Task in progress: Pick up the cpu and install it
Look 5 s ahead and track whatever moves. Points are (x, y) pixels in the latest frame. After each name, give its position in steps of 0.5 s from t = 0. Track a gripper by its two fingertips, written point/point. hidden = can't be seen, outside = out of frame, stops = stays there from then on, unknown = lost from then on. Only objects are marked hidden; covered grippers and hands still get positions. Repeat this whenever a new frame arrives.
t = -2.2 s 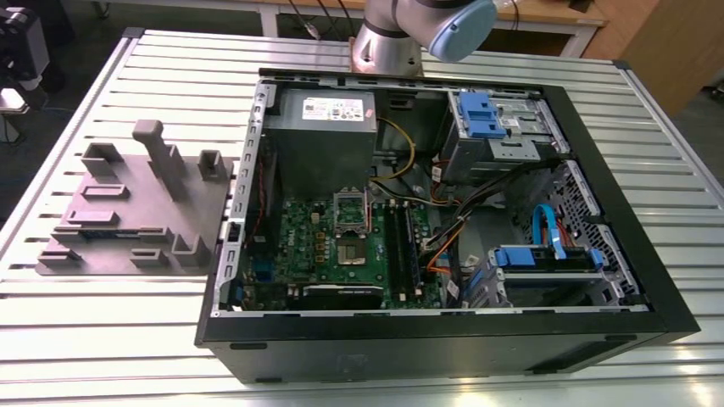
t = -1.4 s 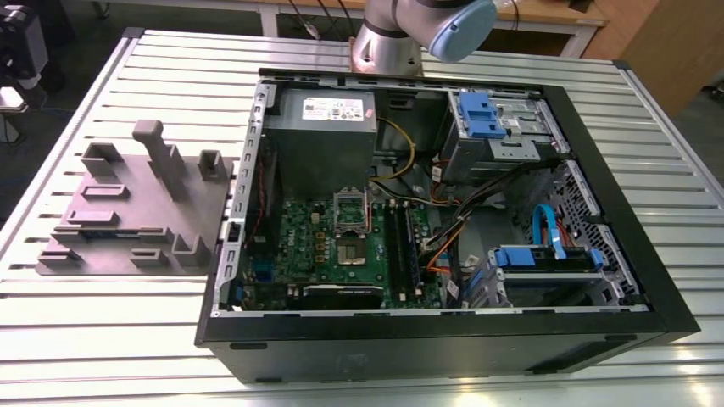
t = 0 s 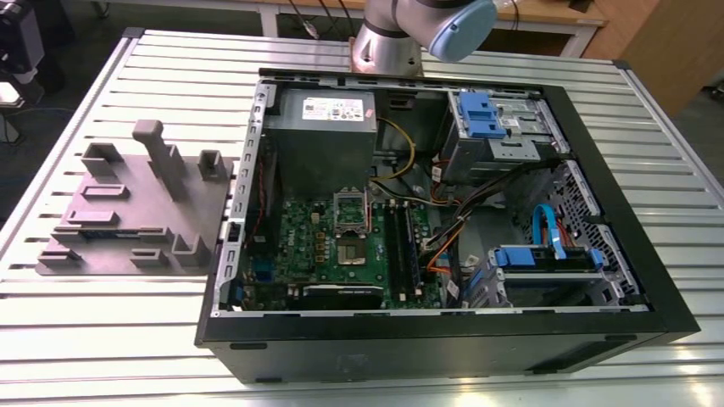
gripper: (36, 106)/outside (35, 105)/outside (47, 105)/(8, 103) (47, 105)/(8, 103) (48, 105)/(9, 103) (49, 105)/(10, 103) (50, 105)/(11, 103) stops

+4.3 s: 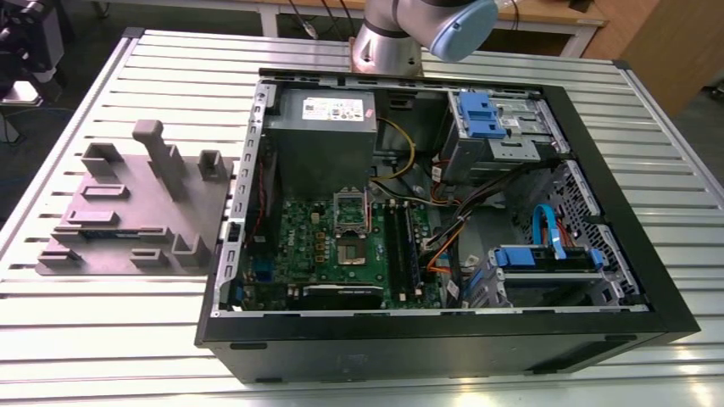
gripper: (53, 105)/(14, 103) (55, 105)/(16, 103) (56, 105)/(17, 103) (57, 105)/(19, 103) (59, 105)/(20, 104) (60, 105)/(22, 104) (62, 105)/(24, 104) (64, 105)/(25, 104) stops

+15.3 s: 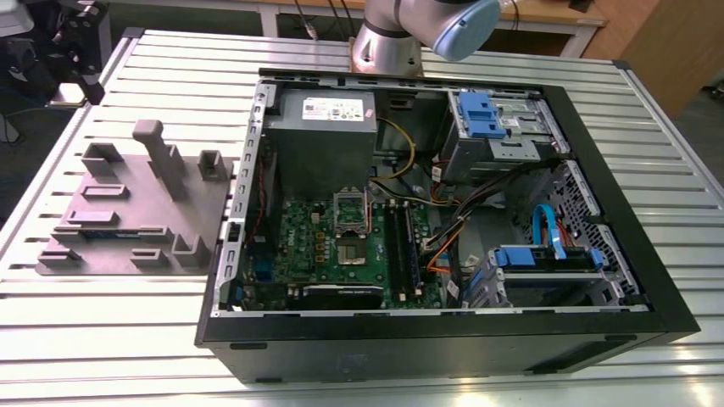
gripper: (97, 106)/(59, 105) (98, 106)/(60, 105) (100, 106)/(61, 105) (101, 106)/(63, 105) (105, 106)/(67, 105) (107, 106)/(69, 105) (109, 106)/(71, 105) stops

